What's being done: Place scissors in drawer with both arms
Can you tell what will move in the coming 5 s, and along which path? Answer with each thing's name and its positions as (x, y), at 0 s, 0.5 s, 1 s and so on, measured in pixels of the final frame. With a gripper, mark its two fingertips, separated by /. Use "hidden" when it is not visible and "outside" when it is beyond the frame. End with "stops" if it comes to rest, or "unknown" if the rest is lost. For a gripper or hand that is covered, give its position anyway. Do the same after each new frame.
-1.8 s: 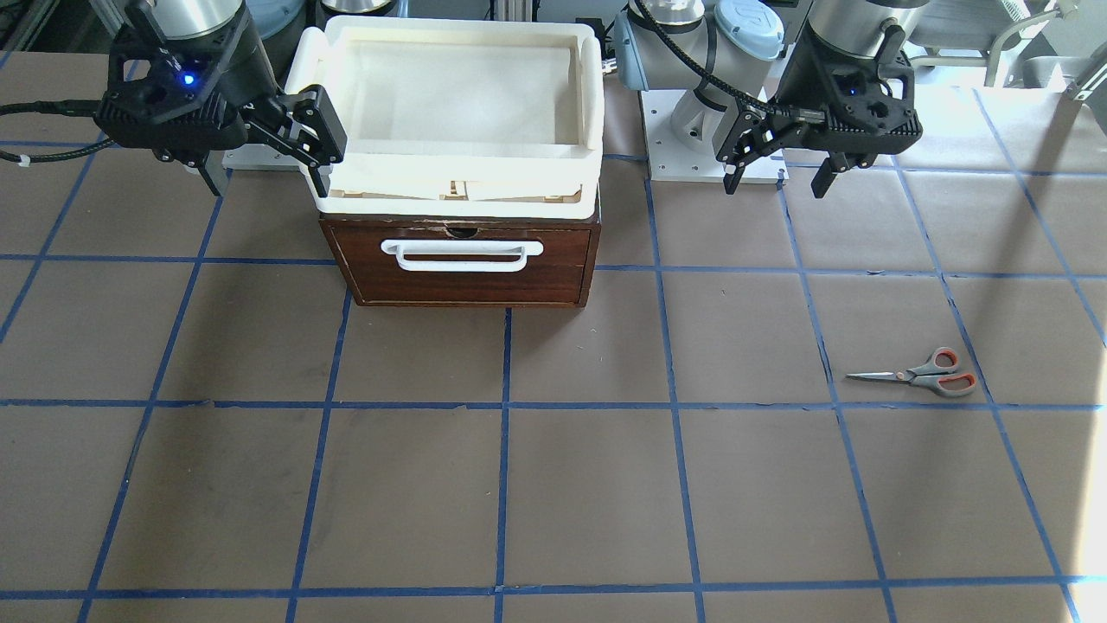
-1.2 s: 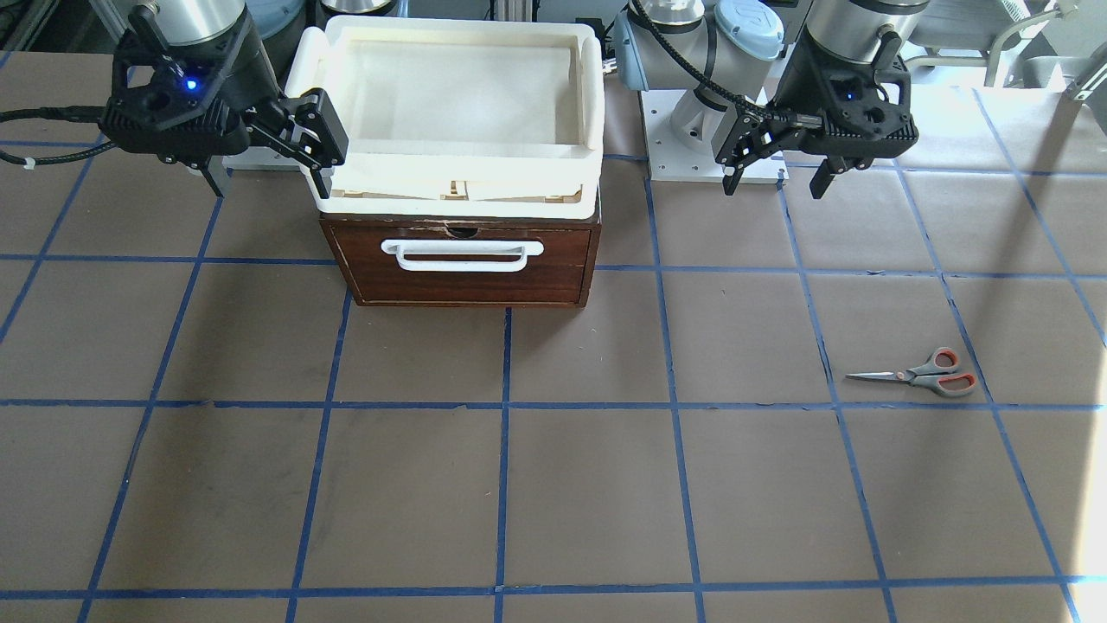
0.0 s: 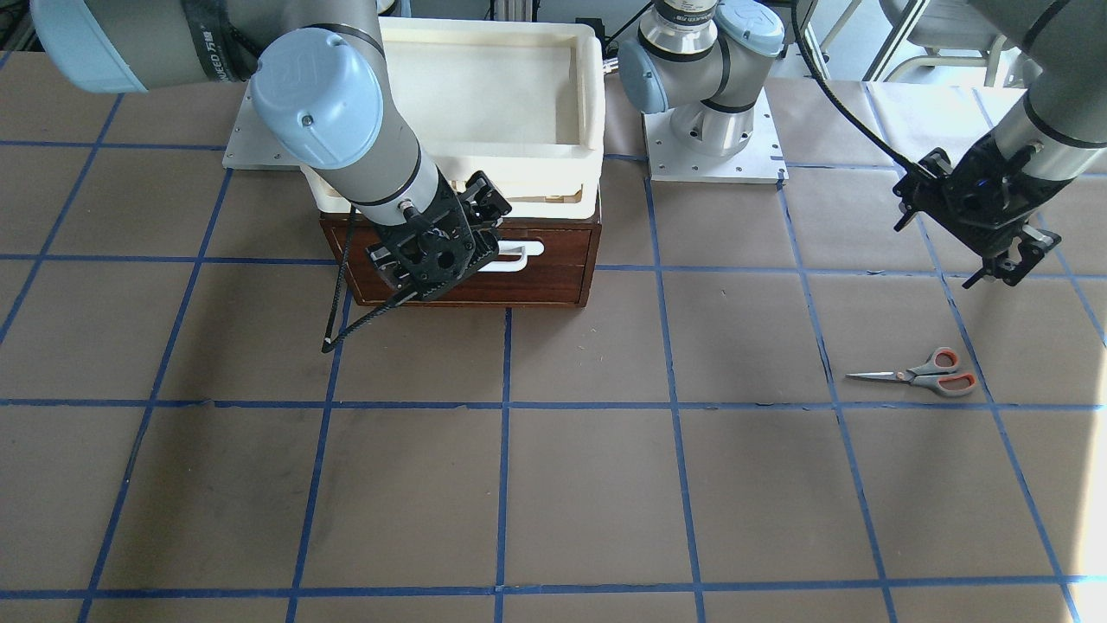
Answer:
scissors with grey and orange handles: (924, 374) (924, 374) (924, 374) (924, 374) (924, 374) (924, 374) (925, 374) (926, 375) (928, 376) (938, 377) (949, 378)
robot's left gripper: (958, 281)/(894, 232) (957, 347)/(926, 283) (955, 389)/(943, 327) (945, 394)/(937, 337) (917, 400)/(908, 344) (913, 402)/(903, 348) (913, 404)/(904, 356) (910, 402)/(905, 362) (910, 395)/(908, 375) (922, 399)/(919, 378) (935, 400)/(933, 379)
robot's right gripper: (485, 225)/(423, 264) (463, 234)/(434, 300) (436, 245)/(439, 314) (446, 239)/(449, 307) (460, 239)/(459, 304) (463, 235)/(464, 296) (451, 235)/(452, 287) (451, 234)/(452, 286) (449, 238)/(451, 287) (454, 259)/(456, 299) (458, 290)/(460, 331)

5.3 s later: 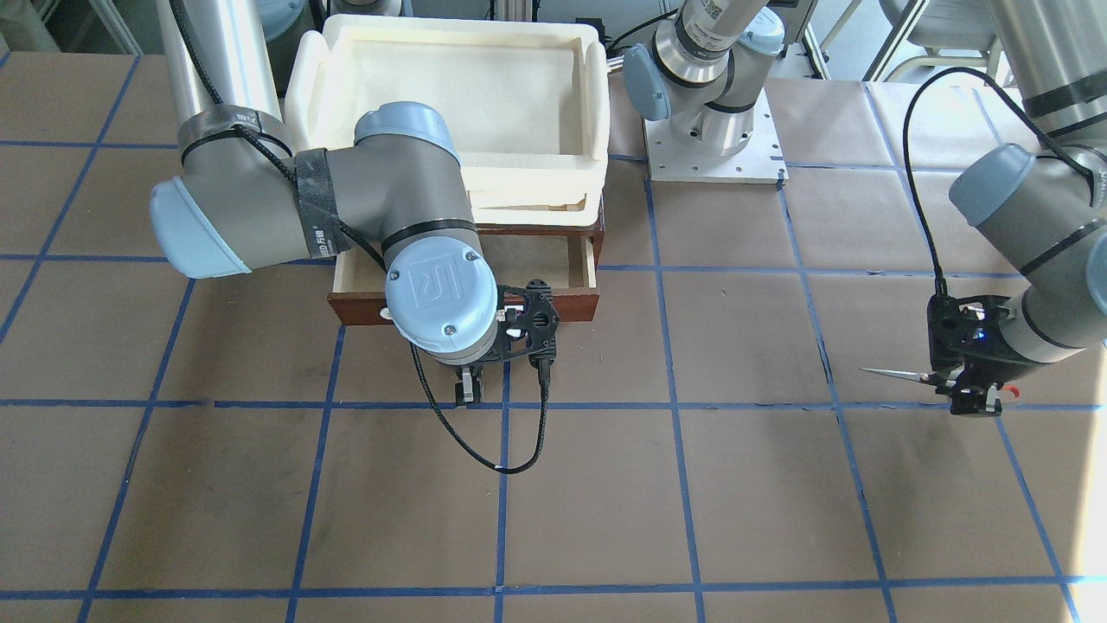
scissors with grey and orange handles: (955, 379) (939, 365) (889, 351) (808, 334) (707, 316) (615, 288) (557, 267) (540, 268) (523, 270) (519, 278) (517, 287)
wooden drawer with white handle: (464, 265) (464, 281) (464, 295) (462, 303) stops
robot's left gripper: (936, 396)/(933, 374) (919, 382)/(917, 359) (878, 366)/(875, 343) (794, 353)/(790, 329) (687, 335)/(682, 310) (599, 304)/(593, 281) (546, 286)/(540, 263) (513, 279)/(508, 256) (505, 281)/(501, 258) (510, 282)/(499, 240) (581, 265)/(552, 218)
robot's right gripper: (460, 310)/(462, 352) (458, 340)/(461, 384) (460, 364)/(462, 409) (457, 375)/(459, 422) (456, 369)/(458, 431) (446, 339)/(443, 415) (373, 271)/(338, 348) (348, 187)/(267, 237) (348, 138)/(249, 154) (341, 136)/(242, 141) (324, 147)/(222, 148)

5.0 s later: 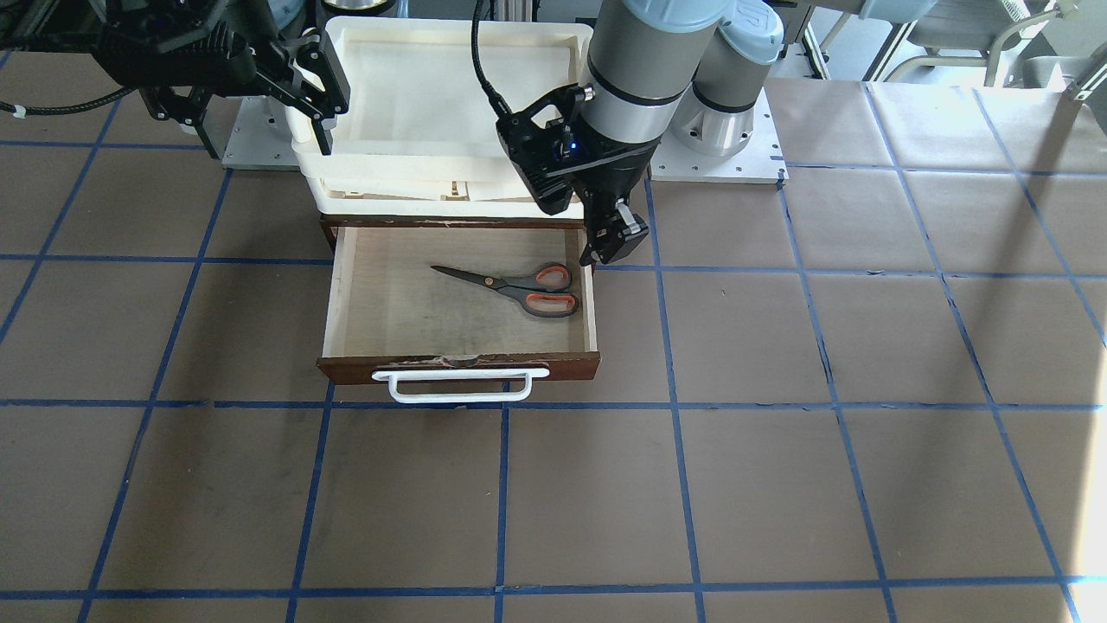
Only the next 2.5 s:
robot's left gripper: (586, 262)/(555, 216) (679, 239)/(612, 207) (787, 233)/(701, 221) (816, 218)/(729, 212) (817, 198)/(729, 192) (813, 196)/(727, 191)

